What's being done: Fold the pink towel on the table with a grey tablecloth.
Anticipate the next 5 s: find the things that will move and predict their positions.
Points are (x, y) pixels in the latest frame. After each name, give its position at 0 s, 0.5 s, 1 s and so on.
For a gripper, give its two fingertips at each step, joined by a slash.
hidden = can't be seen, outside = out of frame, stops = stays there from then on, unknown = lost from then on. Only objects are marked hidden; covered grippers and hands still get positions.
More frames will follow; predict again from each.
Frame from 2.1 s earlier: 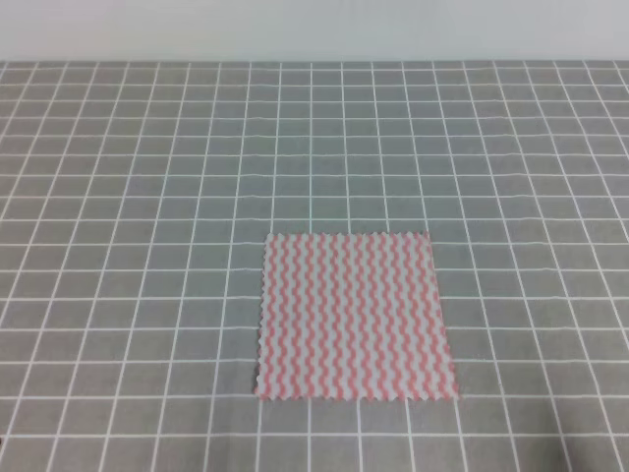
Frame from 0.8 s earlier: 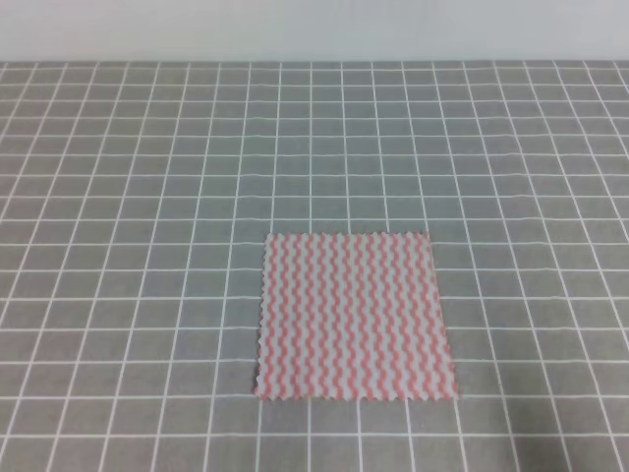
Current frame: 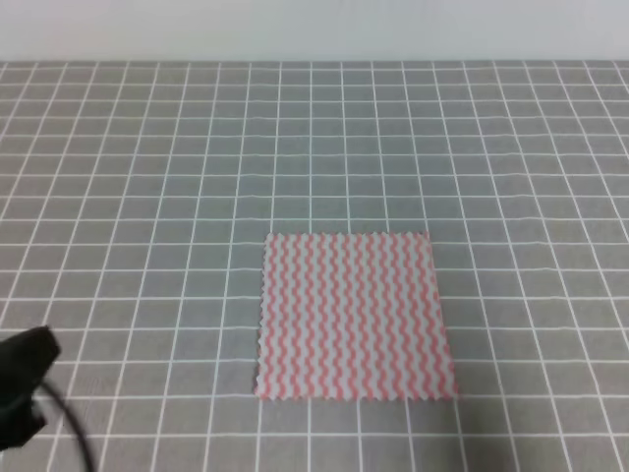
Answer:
left gripper: (49, 332)/(57, 348) (123, 311)/(124, 326) (232, 307)/(230, 322) (264, 314)/(262, 329) (265, 316)/(263, 331) (265, 317)/(263, 331) (265, 317)/(263, 331) (266, 318)/(263, 332) (267, 321)/(264, 335) (268, 322)/(265, 336) (259, 314)/(255, 328)
right gripper: outside outside (557, 355)/(554, 373) (461, 353)/(461, 373) (440, 355)/(439, 378) (434, 361)/(433, 384) (432, 368)/(430, 390) (428, 369)/(426, 389) (435, 375)/(434, 389) (434, 380)/(433, 390) (421, 347)/(420, 356)

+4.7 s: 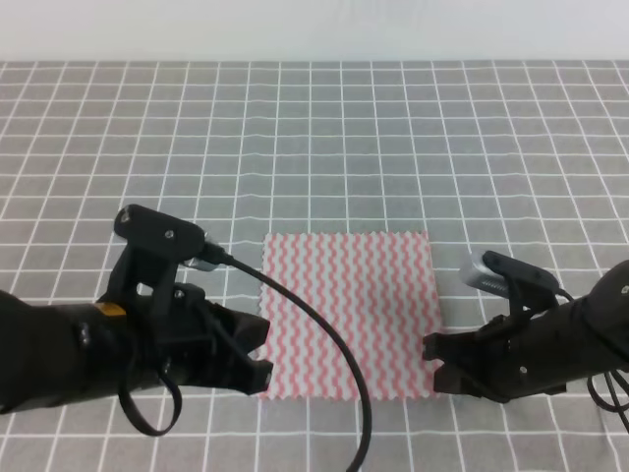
pink zigzag towel: (354, 317) (339, 304) (339, 300) (339, 295) (339, 292) (339, 291) (339, 290) (341, 288) (344, 285) (347, 282) (350, 280)
left gripper: (268, 323)/(265, 337) (254, 309)/(248, 323) (264, 326)/(265, 341) (275, 344)/(281, 360) (282, 359)/(293, 377) (281, 363)/(289, 378) (283, 366)/(290, 376) (281, 353)/(285, 360) (277, 329)/(279, 337) (278, 307)/(281, 315) (286, 293)/(287, 300)
right gripper: (435, 382)/(434, 390) (411, 324)/(410, 333) (406, 309)/(405, 318) (400, 294)/(399, 303) (396, 282)/(395, 291) (395, 283)/(395, 292) (395, 284)/(394, 293) (397, 285)/(396, 294) (400, 285)/(399, 294) (402, 279)/(401, 288) (409, 279)/(408, 288)

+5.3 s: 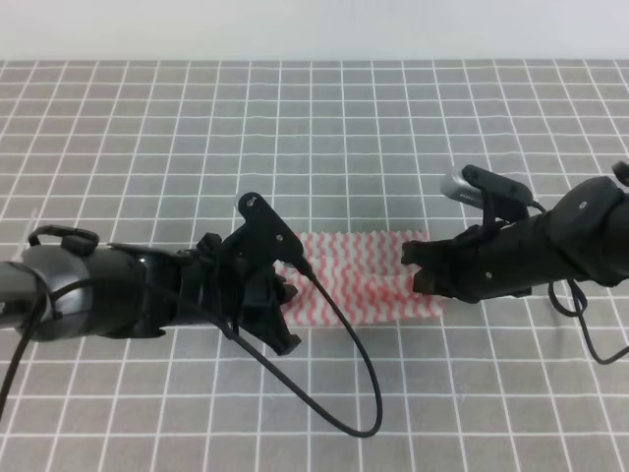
left gripper: (293, 287)/(294, 294) (301, 258)/(301, 265) (300, 258)/(300, 265) (298, 257)/(298, 264) (294, 254)/(294, 261) (289, 250)/(289, 258) (288, 248)/(288, 258) (288, 247)/(288, 258) (278, 238)/(281, 254) (270, 209)/(273, 223) (304, 215)/(307, 227)
right gripper: (416, 281)/(415, 290) (419, 258)/(418, 266) (414, 259)/(413, 268) (410, 260)/(409, 269) (409, 264)/(408, 273) stops

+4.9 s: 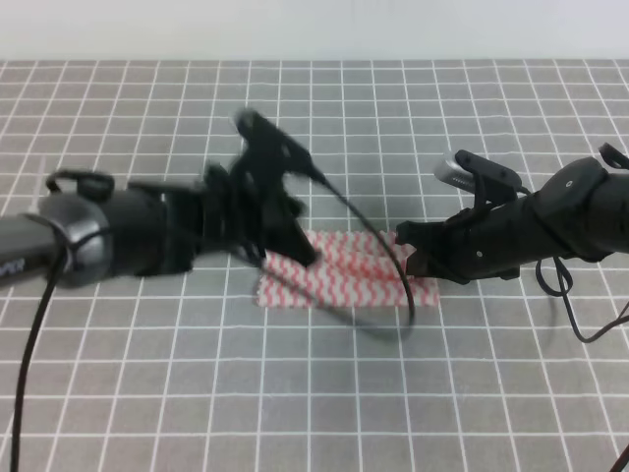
left gripper: (299, 202)/(302, 214) (326, 269)/(327, 278) (327, 269)/(327, 278) (327, 269)/(327, 278) (327, 269)/(327, 278) (327, 269)/(327, 278) (327, 269)/(327, 278) (327, 269)/(327, 278) (333, 236)/(331, 246) (360, 229)/(357, 239) (347, 253)/(346, 264)
right gripper: (408, 265)/(407, 274) (407, 264)/(406, 272) (414, 255)/(413, 264) (419, 247)/(417, 258) (417, 211)/(414, 223) (389, 221)/(387, 234) (399, 232)/(398, 246) (425, 225)/(424, 238) (430, 200)/(429, 214) (383, 231)/(382, 245) (387, 255)/(386, 271)

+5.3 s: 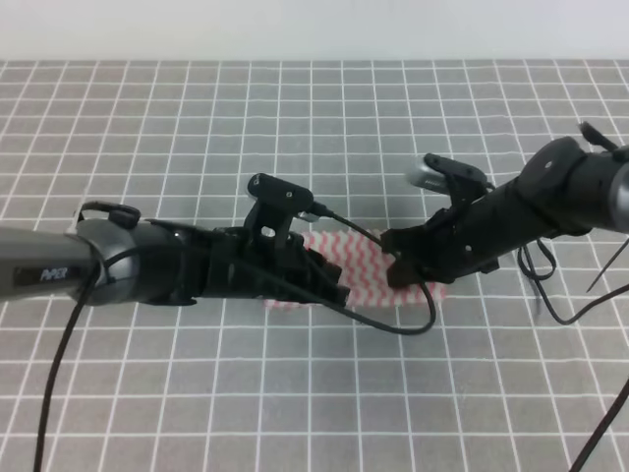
left gripper: (340, 268)/(339, 278) (374, 262)/(372, 273) (358, 287)/(355, 298) (351, 260)/(348, 270) (307, 228)/(304, 239) (301, 249)/(299, 261) (297, 262)/(296, 275) stops
right gripper: (389, 270)/(389, 286) (385, 263)/(385, 276) (387, 281)/(387, 295) (387, 274)/(387, 288) (412, 227)/(413, 242) (415, 236)/(416, 252) (421, 240)/(422, 255) (425, 242)/(426, 256) (422, 251)/(422, 264) stops

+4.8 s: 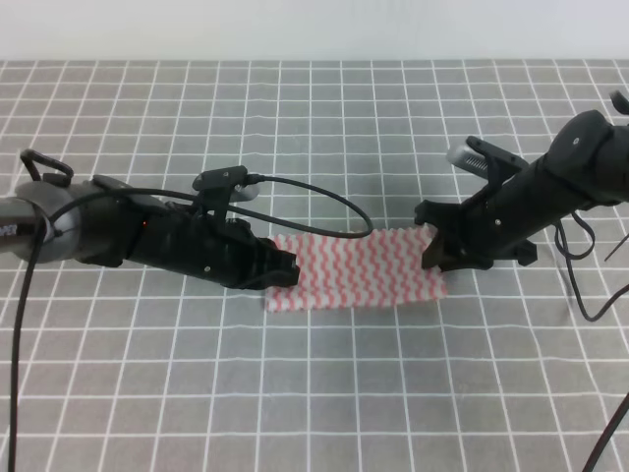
pink zigzag towel: (356, 269) (354, 268) (343, 268) (332, 267) (332, 267) (332, 267) (332, 267) (332, 267) (332, 268) (327, 269) (316, 269)
left gripper: (298, 264)/(297, 277) (299, 265)/(298, 278) (303, 261)/(302, 273) (308, 256)/(307, 268) (304, 241)/(302, 254) (284, 239)/(282, 252) (277, 234)/(275, 246) (282, 235)/(280, 247) (288, 242)/(286, 255) (293, 250)/(292, 264) (293, 250)/(292, 264)
right gripper: (424, 258)/(424, 267) (416, 244)/(416, 253) (383, 236)/(383, 245) (351, 228)/(351, 237) (352, 228)/(352, 237) (352, 228)/(352, 237) (352, 228)/(352, 237) (352, 228)/(352, 237) (351, 229)/(351, 238) (332, 235)/(332, 244) (298, 242)/(298, 251)

